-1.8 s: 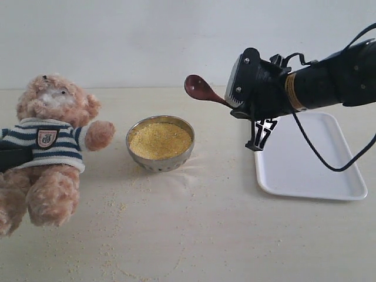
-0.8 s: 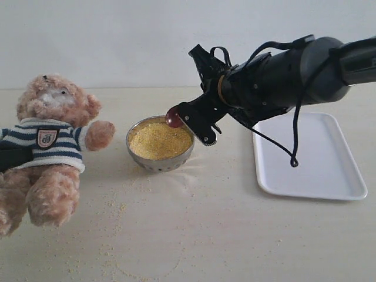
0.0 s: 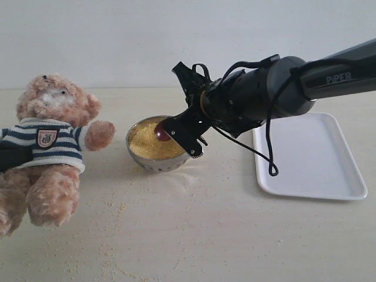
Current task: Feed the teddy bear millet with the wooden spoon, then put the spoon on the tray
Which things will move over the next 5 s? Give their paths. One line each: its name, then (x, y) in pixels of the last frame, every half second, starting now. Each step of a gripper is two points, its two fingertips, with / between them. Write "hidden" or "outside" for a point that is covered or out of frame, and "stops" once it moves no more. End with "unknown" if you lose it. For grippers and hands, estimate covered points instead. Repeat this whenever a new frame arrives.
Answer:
dark red wooden spoon: (192, 116) (188, 120) (184, 121) (183, 114) (188, 122) (186, 125) (182, 122) (190, 128) (184, 121) (174, 111) (173, 111)
robot's right gripper: (200, 103)/(196, 99) (188, 115)/(184, 110) (200, 116)/(196, 111) (196, 103)/(193, 98) (201, 112)/(197, 107) (199, 123)/(195, 118) (197, 115)/(194, 109) (200, 132)/(198, 125) (197, 124)/(197, 117) (189, 123)/(190, 117) (187, 121)/(188, 115)

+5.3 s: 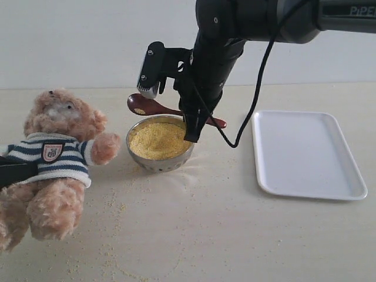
dark red wooden spoon: (173, 112) (157, 103) (126, 108) (116, 112) (111, 111) (109, 112) (118, 103) (156, 104) (193, 106) (190, 123) (178, 132)
teddy bear in striped sweater: (51, 167) (57, 179) (66, 190) (66, 190) (66, 188) (66, 187) (64, 185) (57, 179) (51, 172) (45, 166) (45, 166)
robot's left gripper: (35, 175)/(40, 169) (54, 194)/(59, 186) (62, 198)/(67, 190) (63, 196)/(67, 188) (63, 196)/(67, 188) (65, 193)/(69, 185) (65, 192)/(69, 185) (61, 184)/(65, 177) (35, 179)/(41, 172) (30, 171)/(36, 165) (30, 171)/(36, 165)
robot's right gripper: (188, 123)/(189, 117) (163, 100)/(165, 93) (141, 114)/(142, 107) (128, 112)/(128, 104) (126, 107)/(125, 99) (134, 102)/(132, 95) (145, 90)/(143, 81) (220, 116)/(222, 110) (205, 116)/(207, 110) (201, 129)/(201, 123) (190, 136)/(189, 129)

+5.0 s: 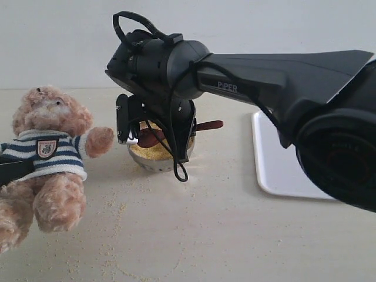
dark red wooden spoon: (178, 132) (179, 136) (182, 133) (188, 120) (193, 106) (192, 118) (190, 123) (189, 111) (213, 124) (179, 119) (145, 113)
teddy bear in striped sweater: (45, 166) (46, 165) (46, 164) (46, 164) (46, 164) (46, 164) (46, 164) (46, 164) (49, 175) (54, 181) (60, 187)
robot's left gripper: (30, 171)/(36, 165) (31, 170)/(37, 163) (31, 169)/(37, 163) (31, 169)/(37, 163) (32, 169)/(37, 163) (32, 169)/(37, 163) (32, 169)/(37, 163) (31, 170)/(37, 163) (34, 180)/(39, 174) (55, 196)/(61, 189) (60, 200)/(65, 192)
robot's right gripper: (190, 136)/(189, 129) (193, 137)/(192, 130) (193, 141)/(193, 135) (207, 115)/(206, 109) (204, 108)/(201, 102) (212, 126)/(209, 120) (200, 128)/(197, 123) (199, 113)/(197, 107) (227, 128)/(227, 122) (213, 122)/(213, 116) (159, 108)/(160, 101)

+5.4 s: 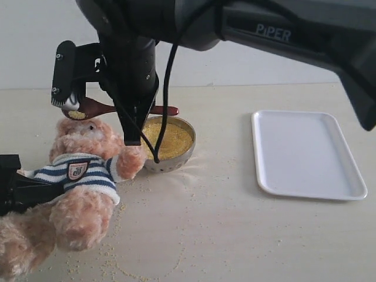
dark red wooden spoon: (117, 109) (116, 105) (113, 101) (109, 102) (105, 107) (106, 103) (177, 91) (200, 95) (178, 115) (180, 118) (182, 121)
teddy bear in striped sweater: (65, 192) (65, 190) (65, 189) (65, 189) (65, 188) (65, 187) (64, 171) (58, 172) (58, 168) (54, 173) (51, 177)
robot's left gripper: (62, 198)/(67, 190) (63, 197)/(68, 189) (63, 196)/(68, 188) (64, 196)/(68, 187) (63, 195)/(68, 187) (63, 195)/(68, 187) (61, 179)/(65, 171) (43, 181)/(48, 173) (51, 174)/(56, 166) (35, 187)/(41, 179) (40, 184)/(46, 176)
robot's right gripper: (139, 116)/(139, 108) (133, 107)/(132, 100) (132, 103)/(131, 96) (132, 98)/(131, 90) (131, 96)/(129, 88) (137, 97)/(136, 89) (200, 97)/(202, 90) (210, 96)/(209, 89) (193, 117)/(191, 111) (193, 121)/(191, 114) (193, 122)/(192, 116)

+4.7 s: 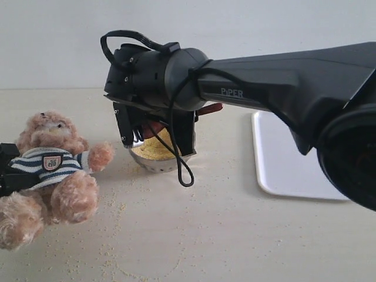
dark red wooden spoon: (180, 119) (183, 123) (185, 130) (185, 135) (184, 128) (183, 119) (181, 110) (148, 109) (122, 110) (111, 112) (106, 115)
teddy bear in striped sweater: (49, 178) (52, 176) (53, 175) (53, 175) (56, 177) (61, 182) (66, 188) (67, 189) (67, 188) (67, 186) (67, 184)
robot's left gripper: (35, 187)/(41, 179) (41, 183)/(47, 175) (41, 183)/(47, 175) (41, 183)/(47, 175) (41, 183)/(47, 174) (50, 179)/(56, 171) (62, 198)/(67, 190) (63, 198)/(68, 190) (63, 197)/(68, 189) (64, 196)/(69, 187) (64, 194)/(69, 185)
robot's right gripper: (191, 121)/(190, 115) (186, 128)/(185, 121) (198, 137)/(196, 131) (196, 137)/(195, 131) (196, 136)/(195, 130) (205, 131)/(205, 125) (198, 114)/(199, 107) (167, 119)/(168, 111) (144, 113)/(143, 105) (135, 112)/(134, 104) (146, 111)/(145, 103)

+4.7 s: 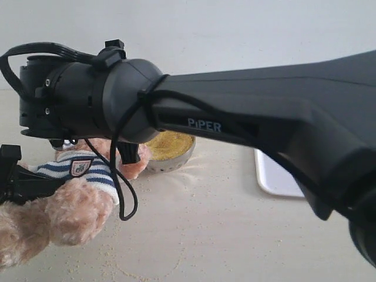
dark red wooden spoon: (108, 113) (104, 115) (101, 117) (156, 115) (226, 111) (296, 108) (304, 107) (296, 107) (288, 107) (285, 109) (273, 107)
teddy bear in striped sweater: (67, 186) (67, 184) (68, 181) (65, 180) (63, 178) (60, 177) (64, 179) (71, 182) (77, 186) stops
robot's left gripper: (64, 195)/(69, 187) (64, 192)/(69, 183) (64, 189)/(68, 180) (62, 190)/(67, 182) (62, 190)/(67, 183) (50, 178)/(56, 173) (47, 189)/(54, 185) (53, 198)/(59, 193) (39, 206)/(73, 182) outside/(24, 137) outside
robot's right gripper: (143, 109)/(142, 101) (144, 114)/(143, 105) (140, 112)/(140, 104) (145, 107)/(147, 99) (225, 55)/(232, 50) (309, 116)/(315, 113) (293, 121)/(299, 118) (293, 121)/(299, 118) (290, 121)/(296, 118) (285, 122)/(291, 119) (275, 119)/(281, 118)

